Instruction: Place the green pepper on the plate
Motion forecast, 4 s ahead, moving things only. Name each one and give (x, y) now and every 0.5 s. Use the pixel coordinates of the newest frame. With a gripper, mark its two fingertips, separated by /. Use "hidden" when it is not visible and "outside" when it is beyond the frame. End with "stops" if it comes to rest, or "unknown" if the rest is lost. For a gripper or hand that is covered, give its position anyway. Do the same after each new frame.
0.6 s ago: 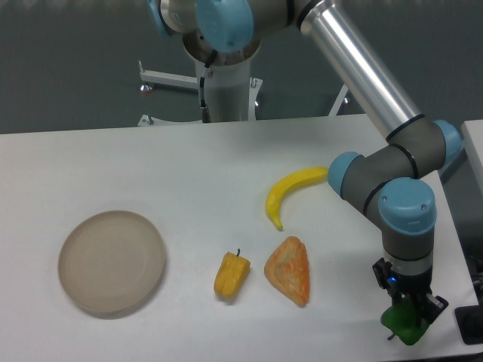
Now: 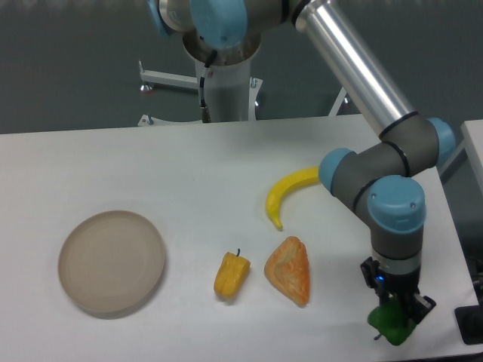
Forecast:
green bell pepper: (391, 323) (311, 298) (231, 273) (140, 262) (112, 256) (110, 257) (111, 255) stops
gripper: (405, 320)/(393, 310) (346, 287)/(334, 279) (245, 267)/(233, 260) (151, 258)/(140, 252) (120, 252)/(107, 247) (119, 255)/(108, 249) (128, 258)/(99, 240) (166, 260)/(128, 240) (261, 265)/(222, 246)

